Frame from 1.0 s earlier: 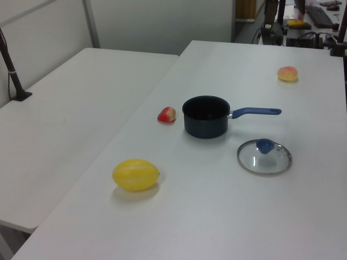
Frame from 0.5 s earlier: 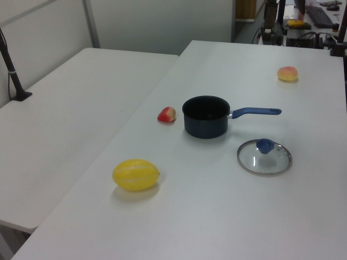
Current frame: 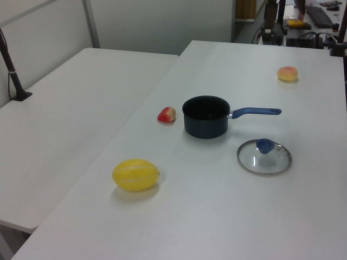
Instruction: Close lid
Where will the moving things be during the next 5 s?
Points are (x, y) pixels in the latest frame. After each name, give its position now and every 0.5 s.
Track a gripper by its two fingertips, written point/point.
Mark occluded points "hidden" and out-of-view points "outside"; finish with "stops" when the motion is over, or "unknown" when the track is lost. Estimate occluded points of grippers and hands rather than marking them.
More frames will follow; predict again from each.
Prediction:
glass lid with blue knob: (264, 156) (264, 156) (264, 156) (264, 156) (264, 156) (264, 156) (264, 156) (265, 155) (265, 155) (266, 146) (254, 115)
gripper: (267, 32)/(266, 41) (281, 46)/(284, 55) (293, 76)/(294, 88) (283, 111)/(281, 126) (275, 128)/(272, 143) (271, 133)/(269, 149) (267, 135)/(264, 152) (265, 140)/(264, 152) (266, 143)/(265, 156) (267, 133)/(266, 145) (256, 98)/(253, 108)

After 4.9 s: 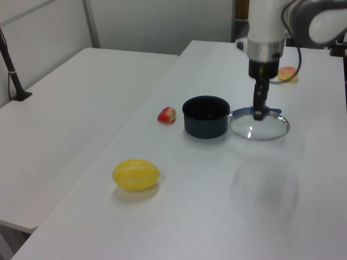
glass lid with blue knob: (259, 124) (241, 92) (223, 75) (213, 84) (209, 97) (206, 103) (205, 106) stops
gripper: (261, 109)/(258, 120) (245, 73)/(239, 81) (229, 61)/(221, 67) (216, 73)/(209, 80) (213, 85)/(209, 93) (210, 91)/(206, 100) (208, 94)/(204, 103) (208, 95)/(204, 104) (209, 92)/(204, 105) (211, 68)/(204, 81) (246, 38)/(236, 48)

